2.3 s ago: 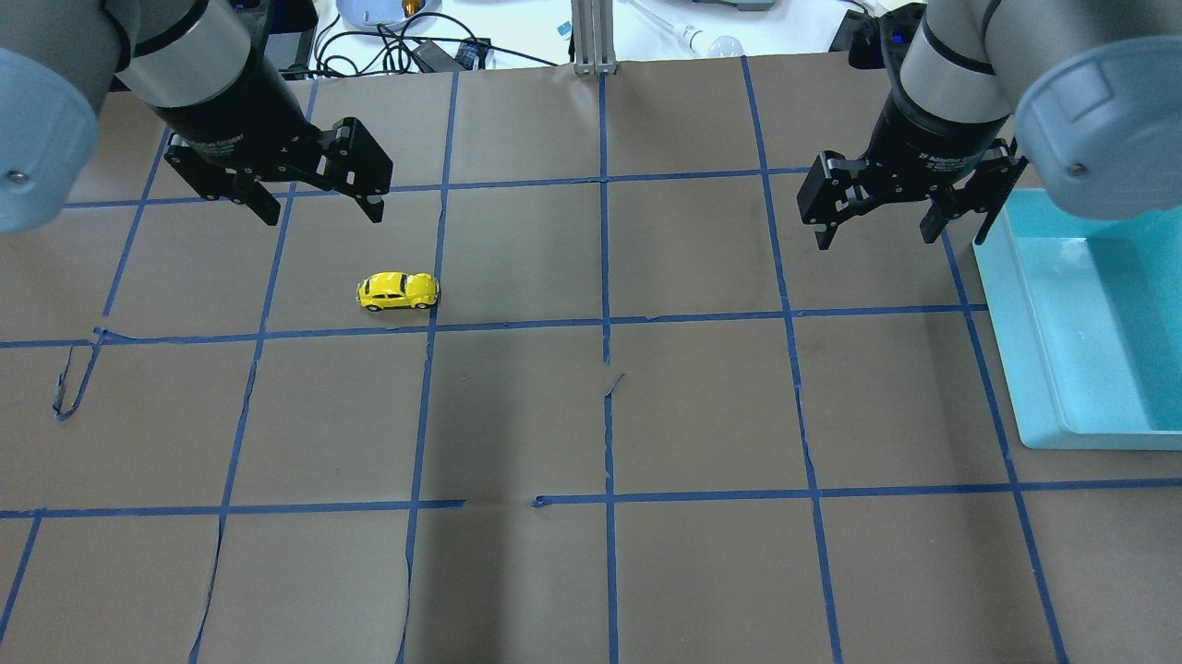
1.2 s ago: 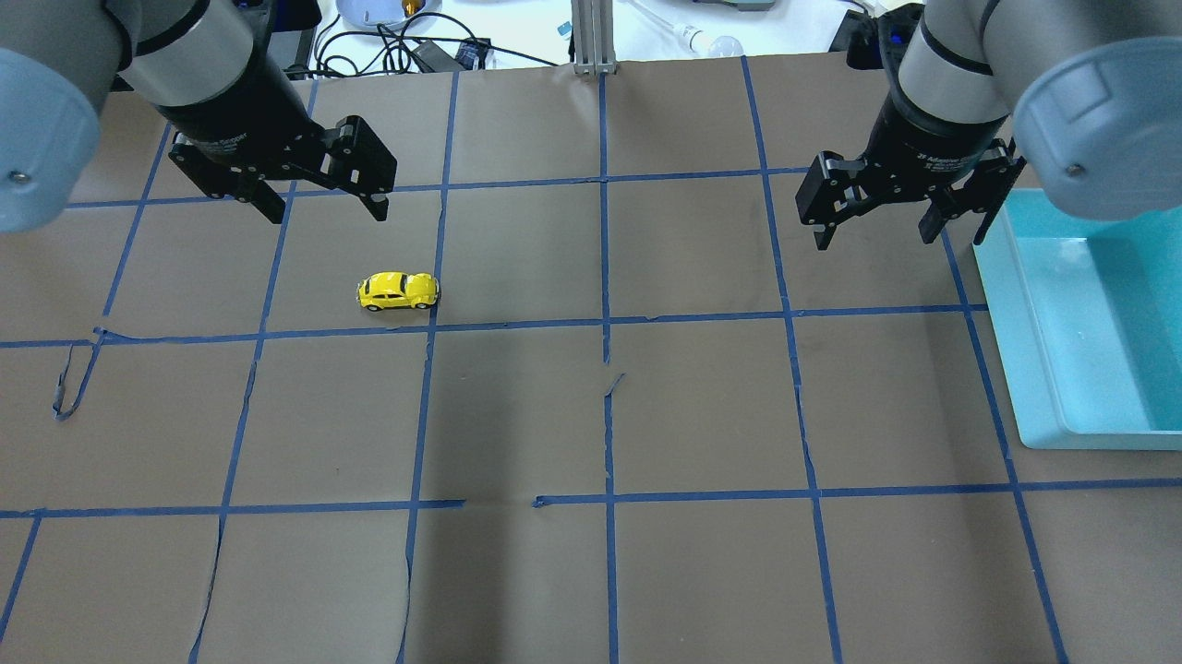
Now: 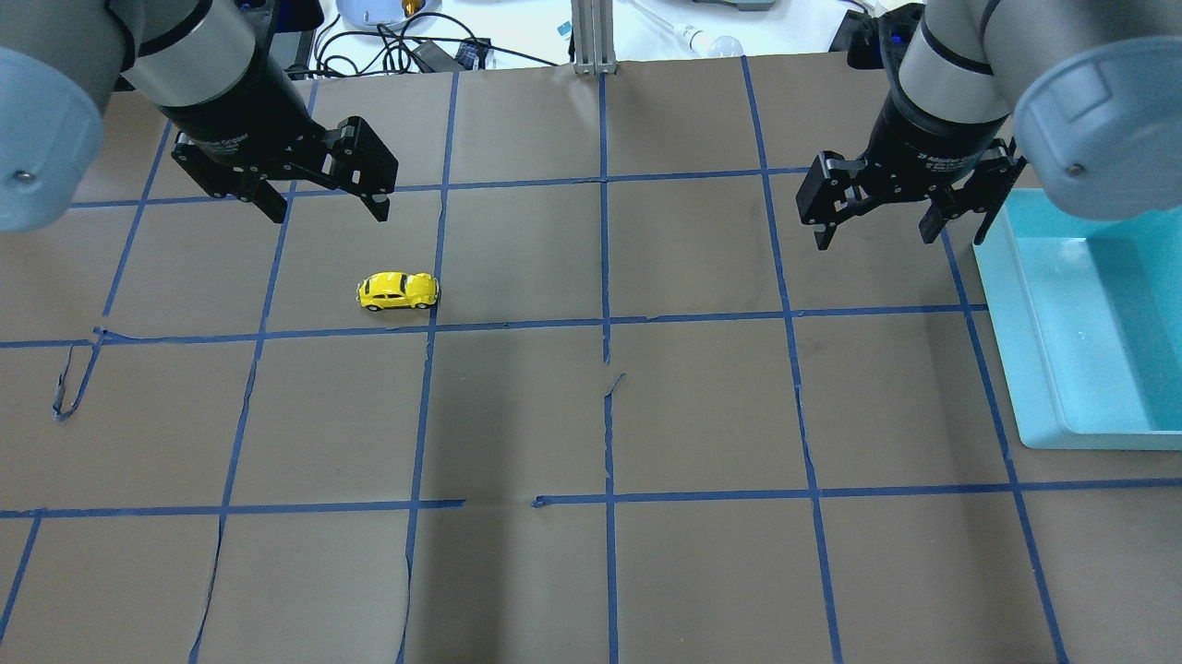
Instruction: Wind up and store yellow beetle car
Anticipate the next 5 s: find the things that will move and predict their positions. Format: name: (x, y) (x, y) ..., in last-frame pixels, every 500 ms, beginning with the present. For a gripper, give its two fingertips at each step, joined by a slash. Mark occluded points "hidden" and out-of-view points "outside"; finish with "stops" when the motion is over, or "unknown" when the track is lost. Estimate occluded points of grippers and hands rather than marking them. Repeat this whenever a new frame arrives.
robot's left gripper: (283, 211)/(377, 208) (282, 210)/(376, 207) (282, 210)/(376, 207) (282, 210)/(377, 207) (285, 209)/(378, 206) (325, 200)/(395, 226) (388, 197)/(404, 253) (403, 218)/(392, 273) (393, 230)/(381, 283) (387, 247)/(376, 297) (389, 253)/(380, 296)

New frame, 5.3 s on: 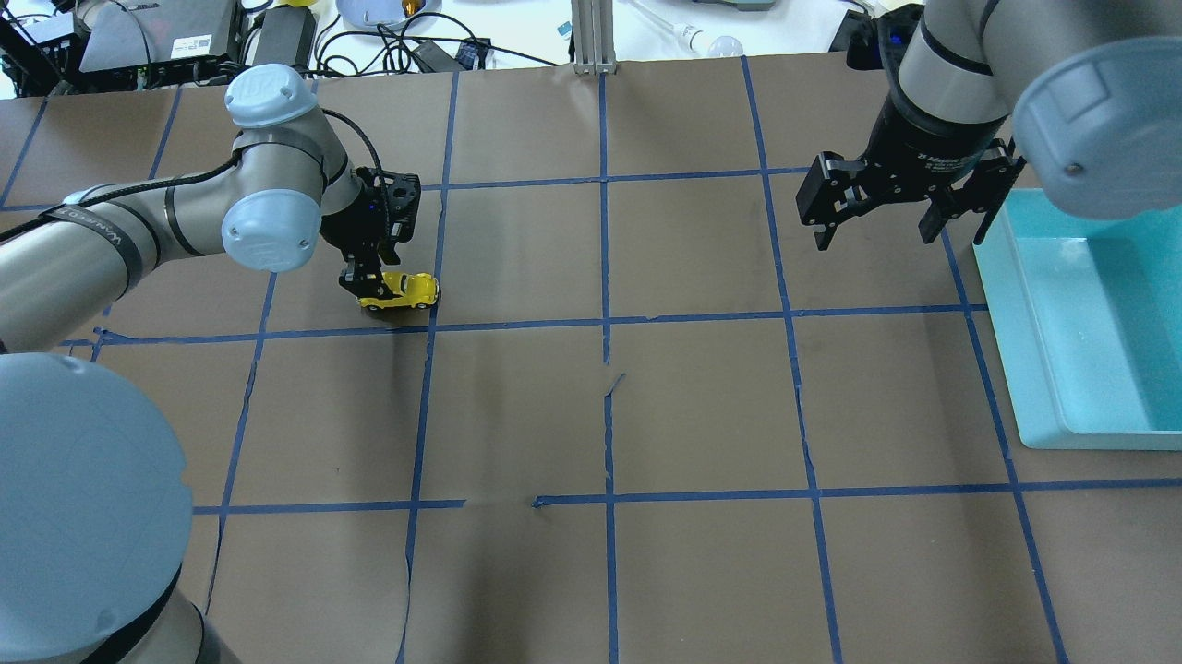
yellow beetle toy car: (399, 291) (401, 288) (401, 288) (401, 288) (396, 289) (389, 290) (375, 291) (355, 291) (333, 291) (315, 291) (303, 292)
robot's left gripper: (390, 260)/(383, 292) (389, 264)/(385, 287) (389, 265)/(385, 286) (389, 266)/(385, 288) (385, 268)/(383, 290) (378, 271)/(375, 292) (363, 271)/(360, 292) (343, 271)/(339, 292) (322, 271)/(317, 292) (303, 270)/(298, 292) (291, 273)/(286, 294)

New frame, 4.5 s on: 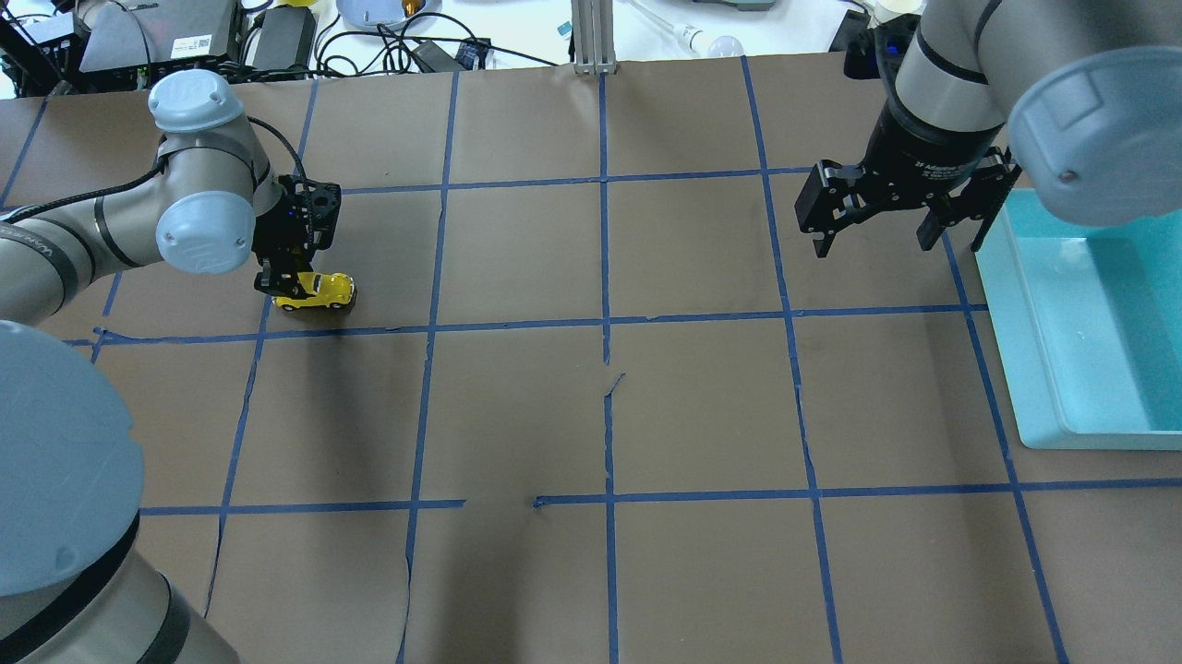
yellow beetle toy car: (314, 291) (303, 292) (351, 290) (503, 282) (759, 265) (910, 253) (925, 251) stops
robot's left gripper: (302, 270)/(297, 292) (291, 273)/(286, 294) (291, 264)/(282, 299) (289, 251)/(278, 302) (292, 235)/(295, 287) (326, 203)/(362, 248) (311, 178)/(380, 207) (277, 178)/(369, 193) (267, 198)/(364, 205) (257, 204)/(356, 209) (262, 207)/(360, 210)
robot's right gripper: (823, 249)/(919, 242) (824, 248)/(920, 242) (824, 248)/(920, 242) (824, 248)/(920, 242) (824, 248)/(920, 241) (826, 249)/(922, 241) (834, 249)/(924, 229) (868, 249)/(934, 210) (896, 233)/(932, 176) (916, 238)/(929, 179) (930, 263)/(933, 207)

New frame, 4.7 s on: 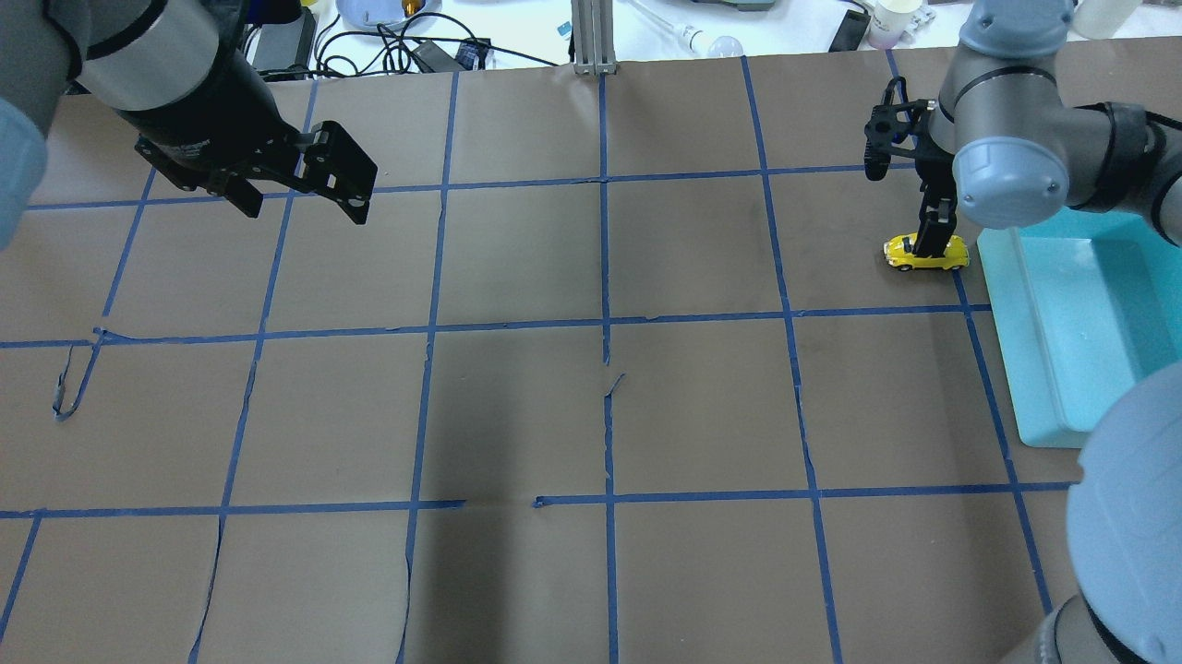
yellow beetle toy car: (925, 251) (925, 251) (925, 251) (934, 245) (969, 222) (1003, 200) (1040, 199) (1084, 266) (1111, 312) (1103, 317) (1094, 322)
robot's right gripper: (923, 246)/(931, 188) (933, 268)/(935, 213) (936, 274)/(936, 222) (936, 261)/(933, 235) (929, 234)/(926, 207) (964, 196)/(959, 167) (1072, 212)/(1062, 183) (1140, 299)/(1128, 270) (1131, 332)/(1124, 302) (1119, 336)/(1113, 304) (1152, 303)/(1149, 248)

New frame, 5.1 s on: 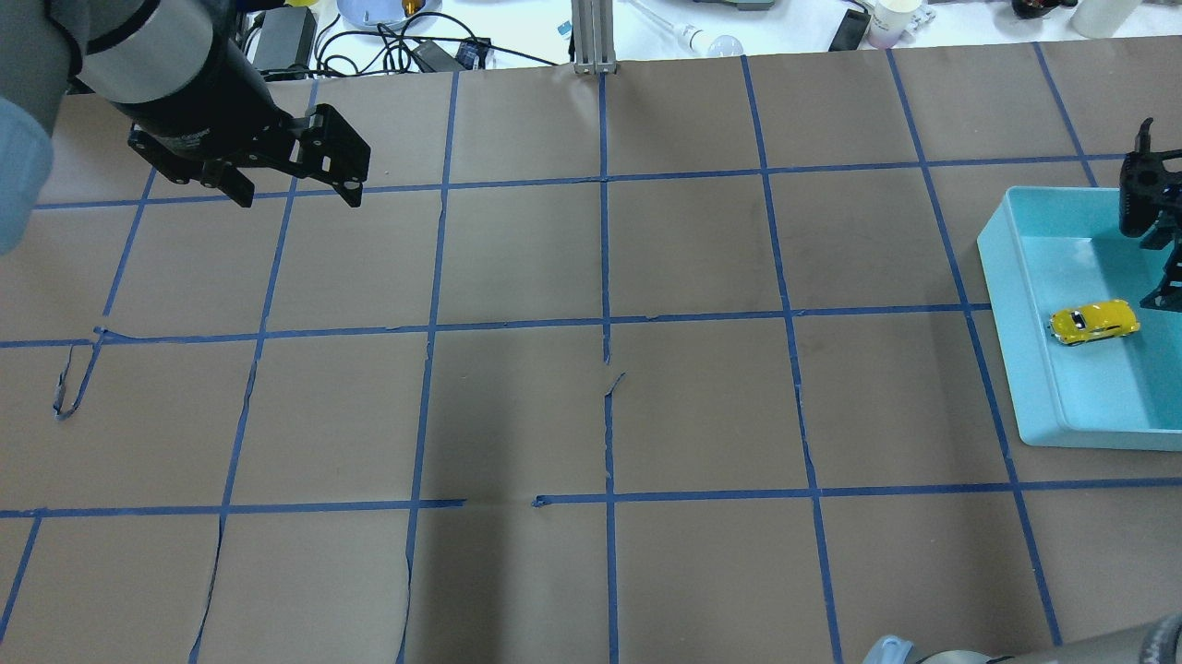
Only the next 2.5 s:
robot's right gripper: (1155, 301)/(1155, 246) (1155, 308)/outside (1102, 283)/(1180, 256) (993, 250)/(1086, 245) (885, 244)/(983, 246) (851, 248)/(956, 256)

